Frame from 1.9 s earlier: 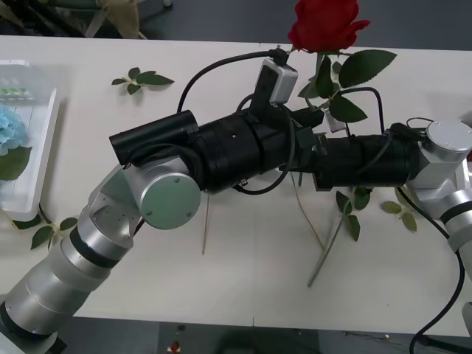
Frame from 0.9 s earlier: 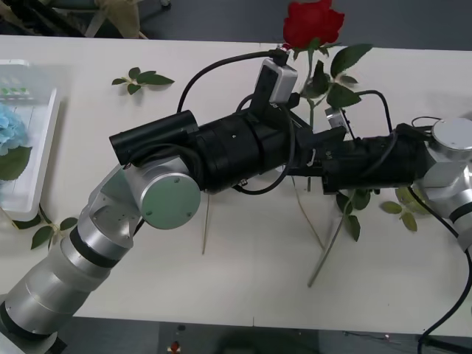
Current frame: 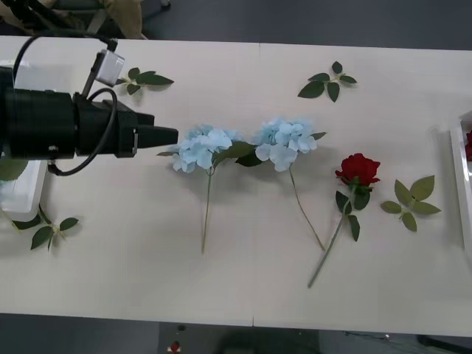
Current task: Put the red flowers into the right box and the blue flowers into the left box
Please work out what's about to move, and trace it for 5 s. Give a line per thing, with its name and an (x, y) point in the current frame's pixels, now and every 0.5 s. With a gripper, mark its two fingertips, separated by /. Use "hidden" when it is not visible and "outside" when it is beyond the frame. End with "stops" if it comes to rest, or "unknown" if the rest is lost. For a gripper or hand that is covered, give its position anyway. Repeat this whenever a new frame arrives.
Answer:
blue hydrangea: (207, 176) (207, 176) (207, 176) (208, 172) (177, 151) (131, 127) hidden hidden hidden hidden hidden
red rose: (349, 209) (349, 209) (349, 209) (349, 209) (349, 209) (349, 209) (351, 209) (356, 209) (424, 221) hidden hidden
robot's left gripper: (174, 136)/(154, 122) (183, 198)/(158, 186) (214, 194)/(185, 174) (222, 183)/(198, 169) (182, 166)/(182, 166) (2, 88)/(1, 88) outside outside outside (169, 166)/(145, 137) (237, 191)/(215, 155)
robot's right gripper: outside outside outside outside (385, 200)/(422, 207) (339, 209)/(373, 217) (328, 212)/(360, 219) (347, 210)/(350, 210) (415, 178)/(415, 178) outside outside

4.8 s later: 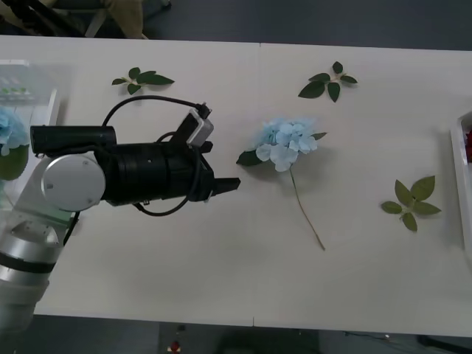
blue hydrangea: (286, 168) (286, 168) (286, 168) (286, 168) (286, 168) (289, 166) (292, 164) (312, 131) (278, 108) (269, 105) (259, 103)
robot's left gripper: (236, 179)/(212, 147) (229, 206)/(212, 166) (233, 206)/(218, 164) (233, 205)/(218, 163) (233, 205)/(218, 163) (233, 205)/(218, 163) (233, 205)/(218, 163) (233, 205)/(218, 163) (233, 205)/(218, 163) (237, 214)/(224, 178) (271, 192)/(255, 172)
robot's right gripper: outside outside (443, 152)/outside (325, 190)/(360, 176) (265, 180)/(300, 172) (273, 183)/(299, 177) (292, 172)/(292, 172) (311, 144)/(311, 144) (274, 137)/(274, 137) (256, 127)/(256, 127) (251, 129)/(251, 128)

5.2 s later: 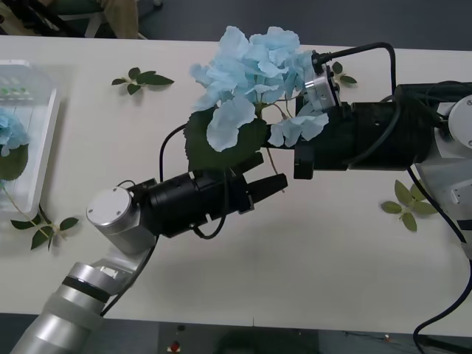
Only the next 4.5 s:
blue hydrangea: (255, 102) (248, 98) (231, 92) (192, 86) (73, 62) (8, 79) (10, 132) (16, 158) (18, 162) (17, 162)
white plastic basket: (22, 139) (22, 139) (22, 139) (22, 139) (22, 139) (21, 139) (20, 139) (19, 146) (18, 150) (18, 150)
robot's left gripper: (285, 177)/(264, 157) (284, 161)/(279, 158) (284, 160)/(284, 160) (280, 159)/(280, 159) (106, 154)/(106, 154) outside outside outside outside outside
robot's right gripper: (249, 134)/(249, 133) (242, 131)/(242, 130) (241, 136)/(243, 124) (246, 145)/(255, 102) (281, 170)/(283, 131) (301, 184)/(297, 148) (284, 198)/(280, 162) (256, 199)/(254, 161) (256, 203)/(254, 165) (256, 203)/(254, 165)

